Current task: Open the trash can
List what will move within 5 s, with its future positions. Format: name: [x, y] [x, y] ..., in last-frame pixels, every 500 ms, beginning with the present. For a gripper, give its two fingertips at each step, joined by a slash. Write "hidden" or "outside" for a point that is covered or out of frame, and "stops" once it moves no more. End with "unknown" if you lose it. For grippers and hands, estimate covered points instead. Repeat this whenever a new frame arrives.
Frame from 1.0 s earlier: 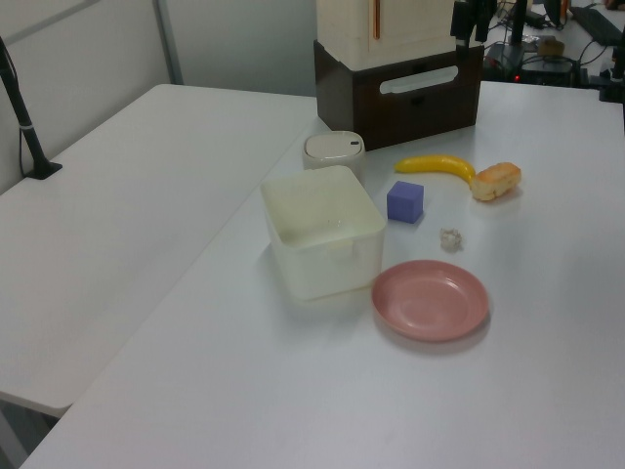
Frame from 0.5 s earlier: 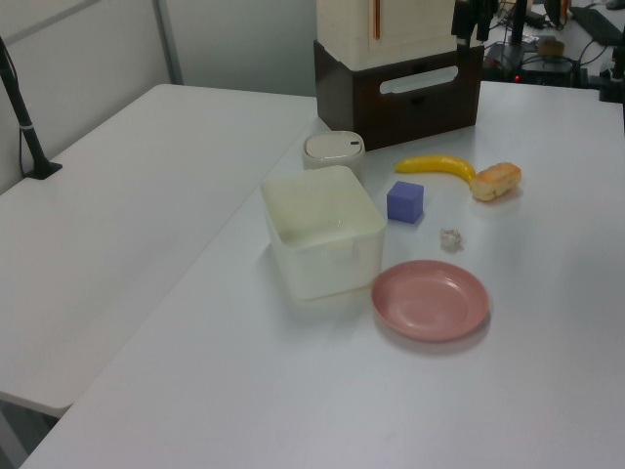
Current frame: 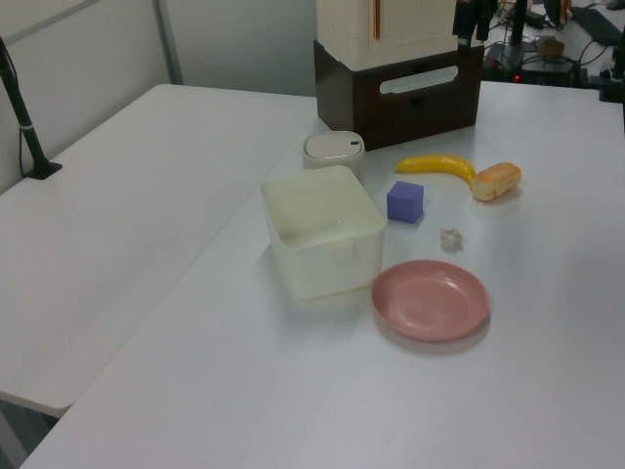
gripper: [481, 41]/[464, 56] [481, 40]/[465, 56] [480, 40]/[465, 57] [470, 35]/[455, 51] [471, 39]/[455, 53] [469, 44]/[454, 58] [468, 46]/[454, 59] [419, 85]/[416, 88] [384, 96]/[384, 97] [367, 114]/[367, 114] [358, 125]/[357, 126]

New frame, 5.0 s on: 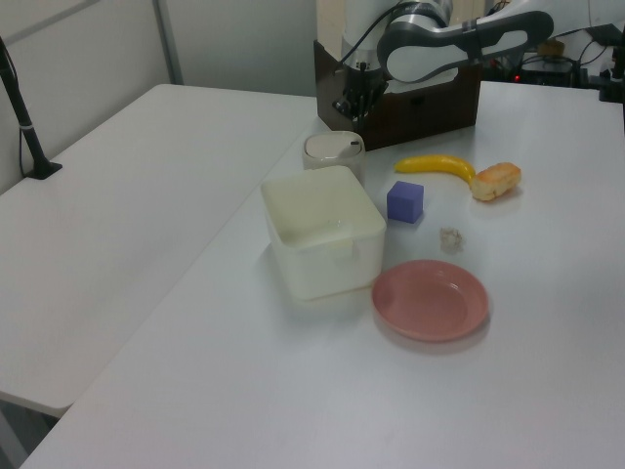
gripper: [357, 125]/[357, 126] [354, 133]/[354, 133] [353, 140]/[353, 140] [353, 141]/[353, 141] [353, 141]/[353, 141] [353, 140]/[353, 140] [359, 122]/[358, 122] [362, 104]/[362, 104] [397, 91]/[397, 91] [451, 55]/[451, 56] [464, 43]/[459, 50]

